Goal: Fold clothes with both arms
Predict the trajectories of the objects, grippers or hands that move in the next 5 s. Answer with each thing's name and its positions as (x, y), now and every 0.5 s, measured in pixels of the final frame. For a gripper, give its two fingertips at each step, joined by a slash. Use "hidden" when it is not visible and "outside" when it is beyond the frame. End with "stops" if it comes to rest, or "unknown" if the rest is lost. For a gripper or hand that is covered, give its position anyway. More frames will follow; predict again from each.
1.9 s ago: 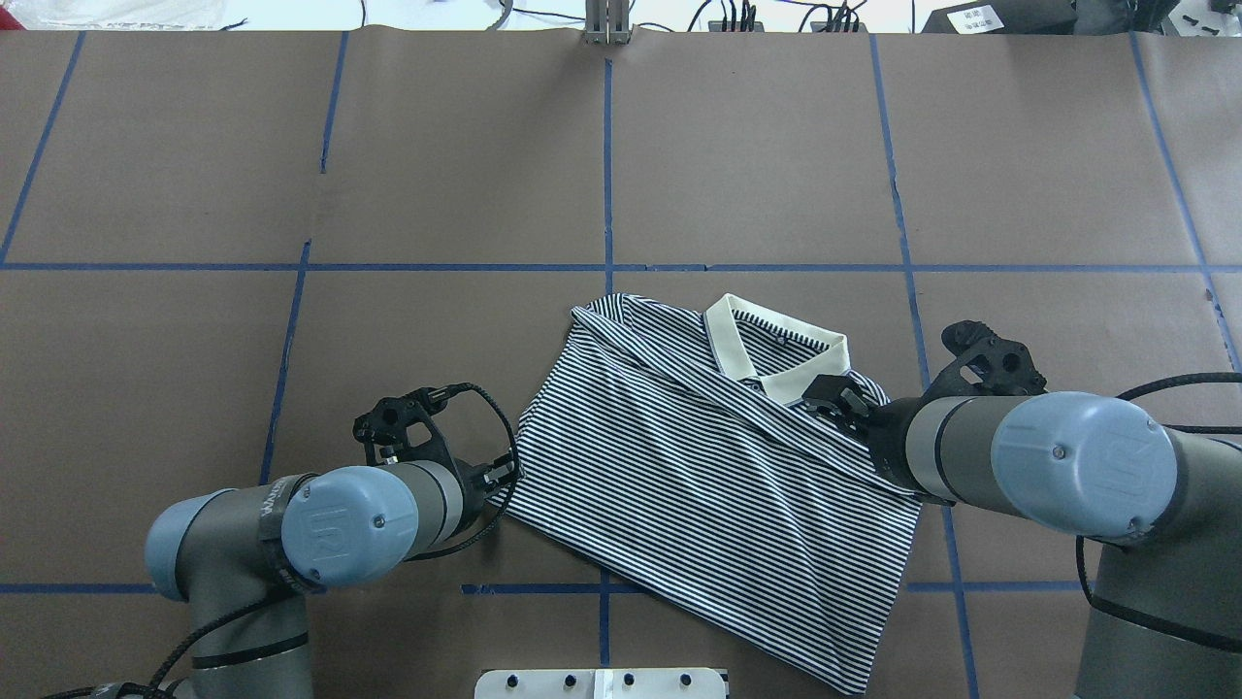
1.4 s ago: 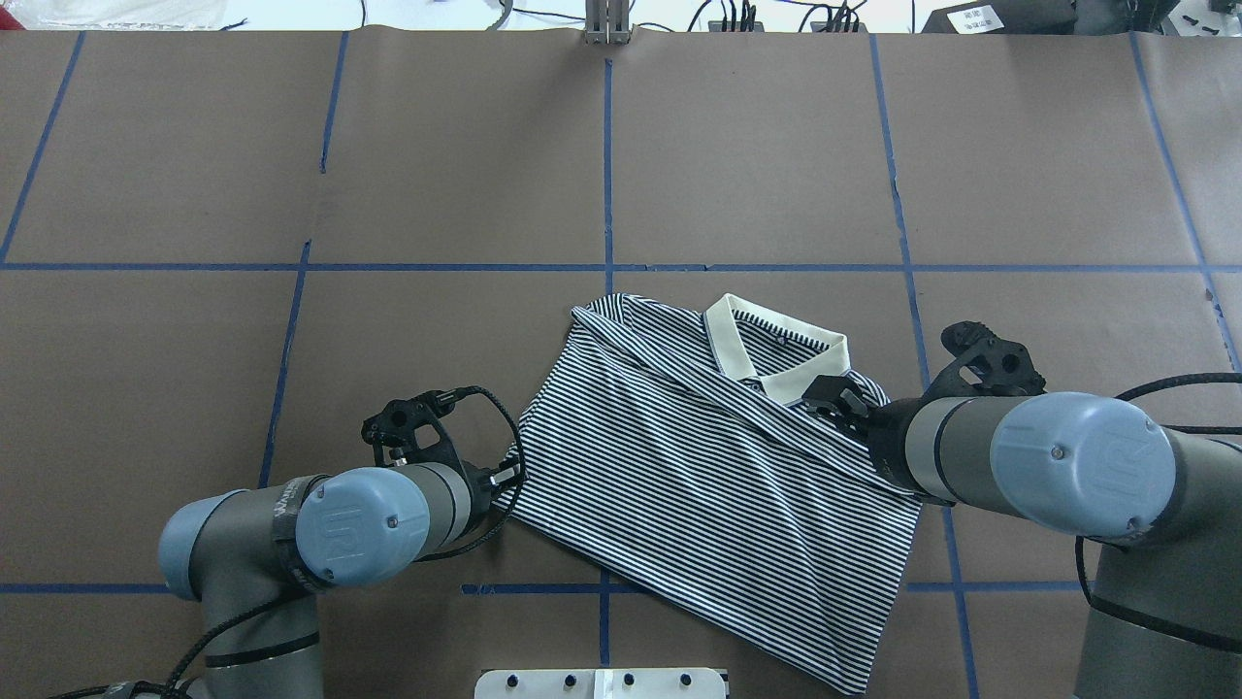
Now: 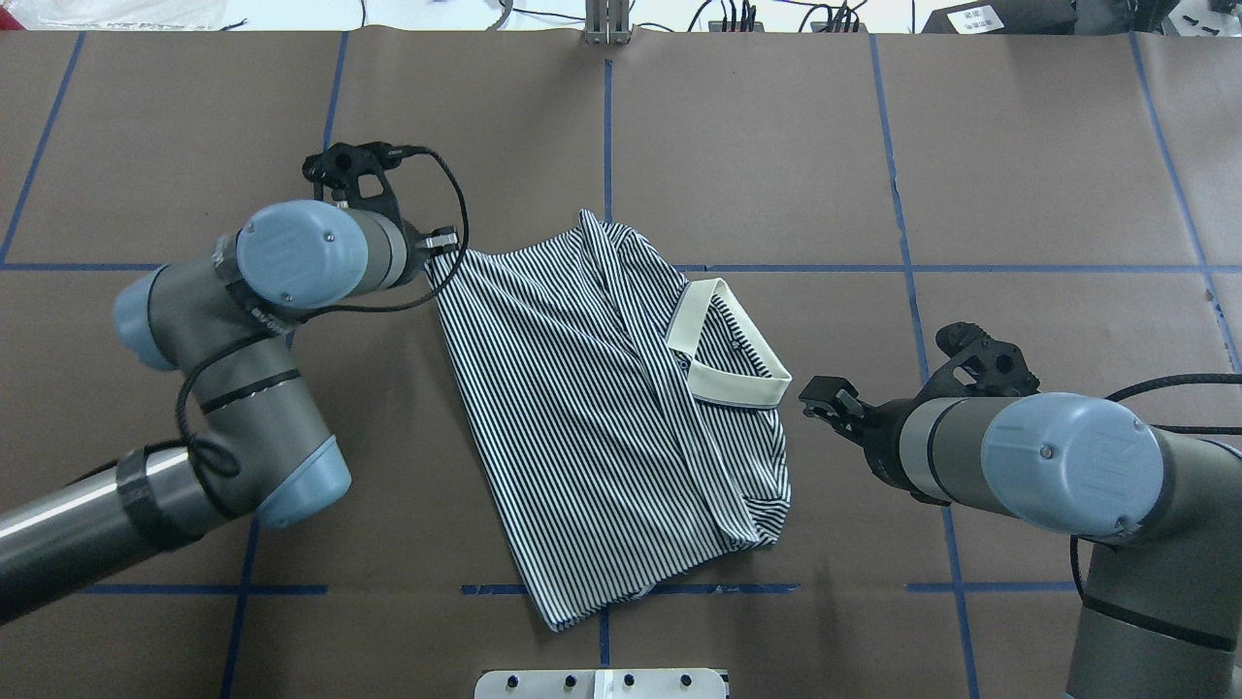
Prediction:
striped polo shirt: (607, 410) (550, 335) (543, 326) stops
robot's left gripper: (427, 257)/(428, 257) (449, 130)/(450, 130) (386, 170)/(409, 165) (350, 203)/(379, 197) (350, 208)/(380, 201) (359, 219)/(389, 211) stops
robot's right gripper: (811, 409)/(875, 462) (807, 408)/(870, 462) (713, 393)/(780, 438) (609, 406)/(686, 418) (564, 435)/(639, 424) (560, 455)/(633, 441) (573, 472)/(646, 458) (613, 480)/(684, 462) (696, 486)/(770, 463) (647, 443)/(721, 423) (597, 402)/(667, 386)

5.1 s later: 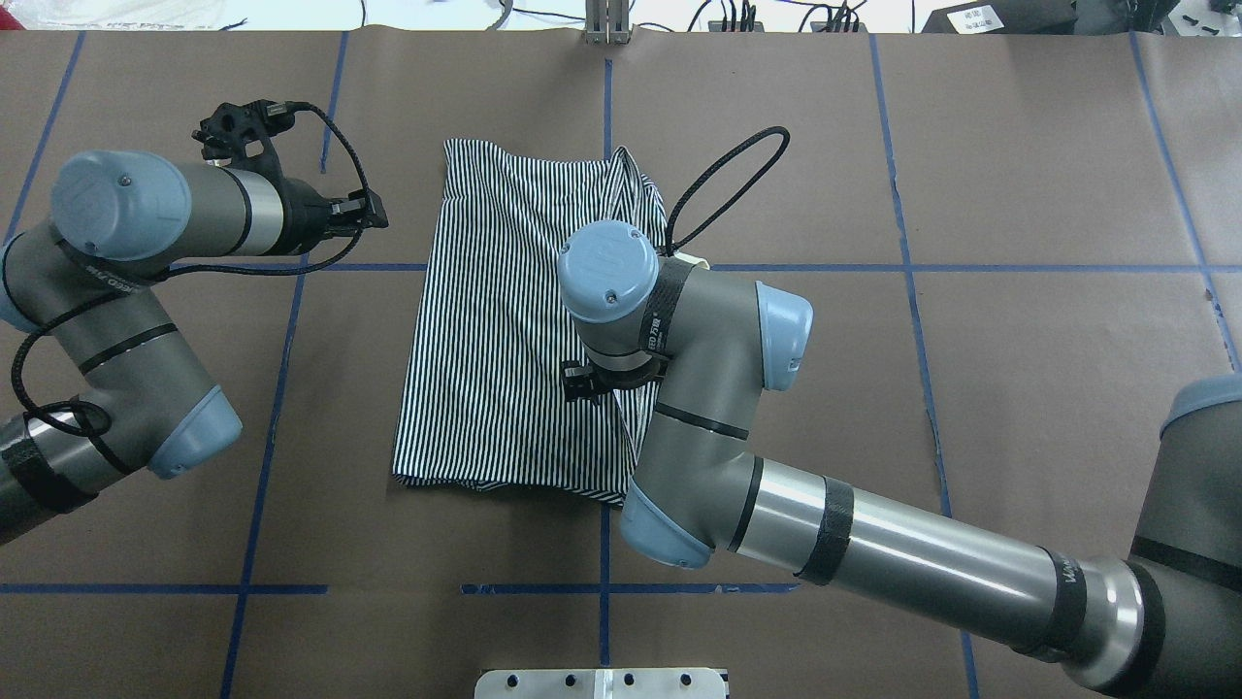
robot's left gripper: (356, 228)/(386, 219) (355, 232)/(386, 224) (354, 234)/(386, 225) (356, 233)/(387, 224) (354, 233)/(388, 224) (353, 237)/(386, 227) (354, 240)/(388, 230) (368, 257)/(402, 244) (387, 274)/(421, 258) stops
robot's right gripper: (598, 398)/(668, 382) (633, 384)/(702, 370) (698, 380)/(772, 368) (642, 337)/(716, 338) (615, 263)/(683, 265) (643, 229)/(709, 229) (637, 215)/(705, 220) (626, 310)/(689, 338) (629, 389)/(674, 424) (621, 439)/(661, 474) (621, 463)/(658, 494)

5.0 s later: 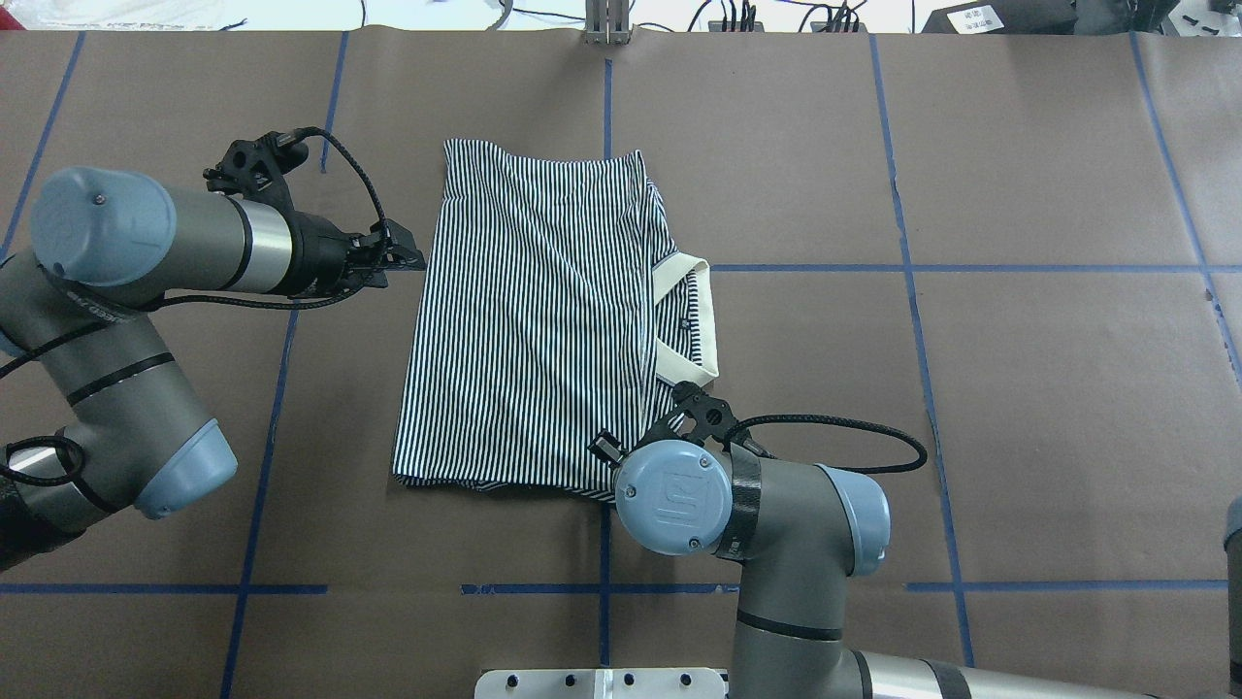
robot's left gripper: (388, 277)/(423, 261) (388, 278)/(423, 261) (387, 277)/(423, 260) (387, 277)/(424, 259) (388, 276)/(425, 259) (388, 276)/(425, 258) (385, 278)/(422, 260) (376, 282)/(414, 264) (372, 284)/(409, 266) (379, 296)/(416, 277) (435, 381)/(470, 357)
robot's right gripper: (621, 463)/(658, 495) (627, 475)/(654, 497) (635, 491)/(636, 492) (639, 485)/(640, 486) (640, 464)/(658, 480) (634, 467)/(661, 489) (634, 475)/(659, 494) (638, 480)/(654, 493) (643, 480)/(644, 481) (653, 477)/(654, 478) (680, 496)/(681, 496)

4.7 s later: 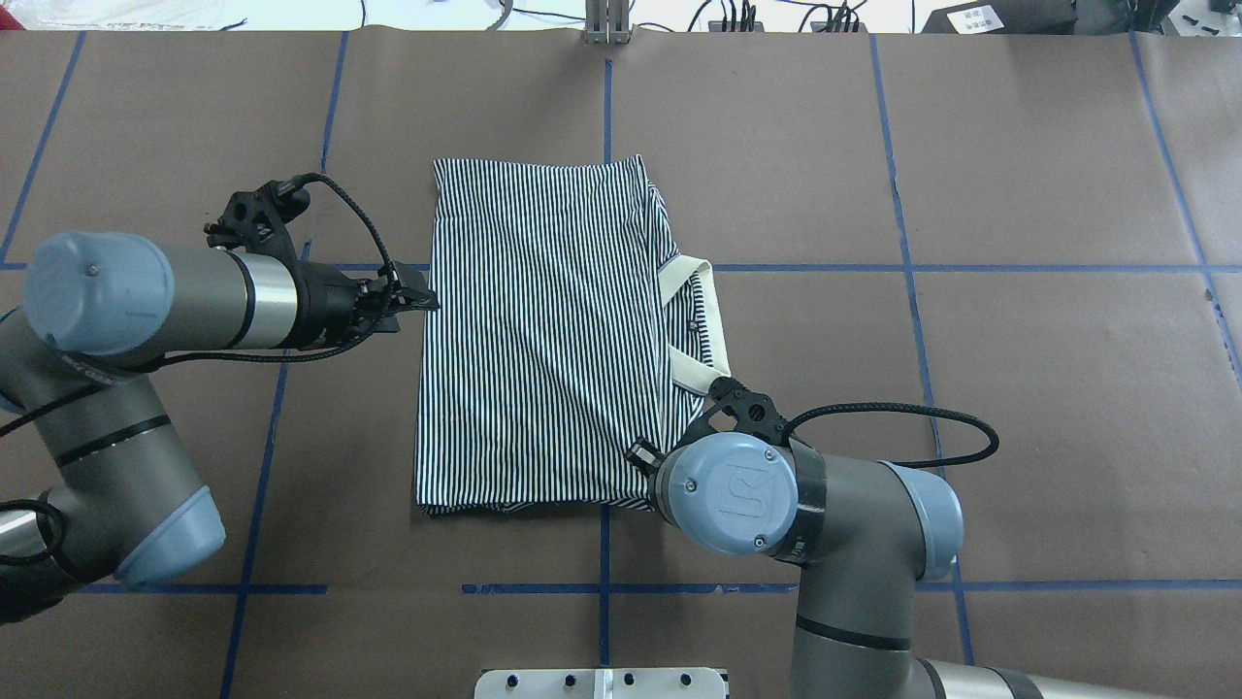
striped polo shirt: (557, 340) (563, 347) (567, 351) (567, 351) (567, 351) (569, 358) (581, 399) (592, 428) (592, 384) (594, 360) (596, 342)
robot's left gripper: (401, 323)/(437, 302) (438, 437)/(473, 411) (424, 496)/(458, 473) (427, 517)/(457, 498) (434, 518)/(453, 507) (448, 517)/(449, 516) (475, 563)/(476, 562) (475, 578)/(476, 577) (451, 442)/(453, 441) (442, 333)/(443, 333) (440, 247)/(445, 245)
robot's right gripper: (669, 485)/(670, 486) (682, 499)/(683, 499) (682, 499)/(683, 500) (680, 499)/(681, 500) (679, 499)/(679, 500) (681, 500)/(682, 501) (704, 552)/(705, 553) (720, 539)/(721, 540) (692, 381)/(693, 382) (670, 281)/(671, 282) (659, 207)/(667, 213)

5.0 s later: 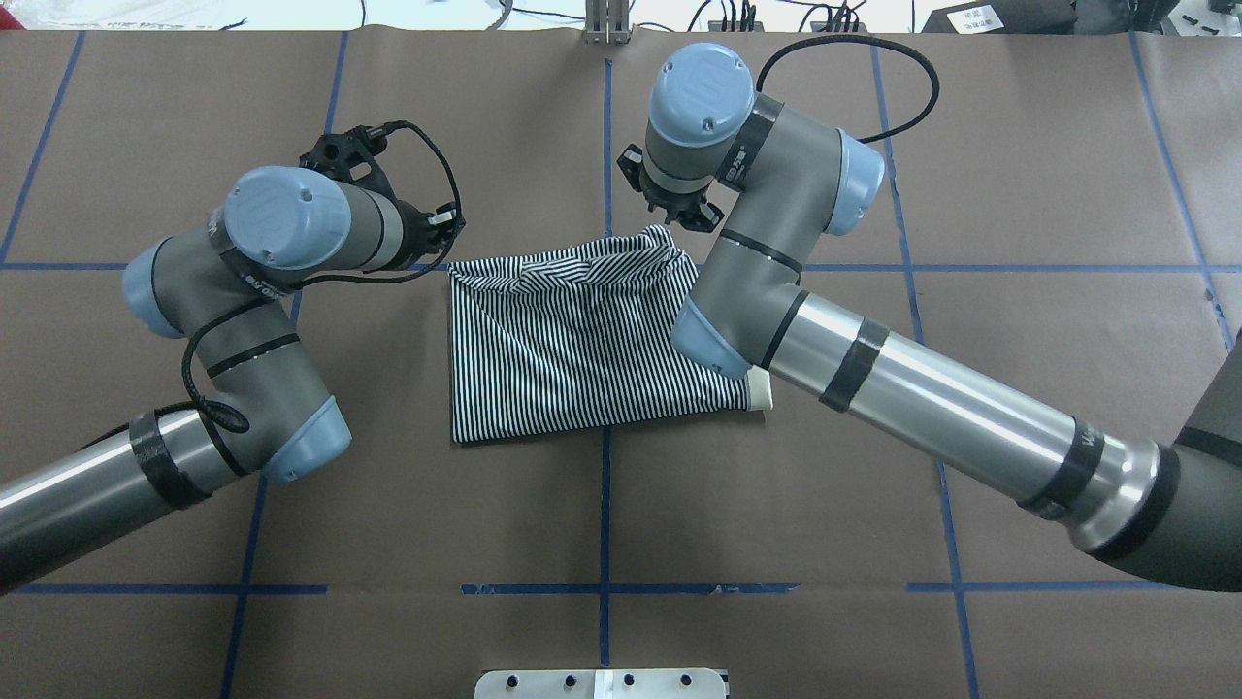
robot's left gripper: (440, 246)/(445, 244) (397, 198)/(425, 185) (304, 216)/(333, 212) (31, 188)/(62, 197) outside outside outside outside outside outside outside
robot's right gripper: (659, 206)/(667, 212) (683, 119)/(738, 154) (836, 129)/(900, 154) (1096, 145)/(1163, 151) outside outside outside outside outside outside outside

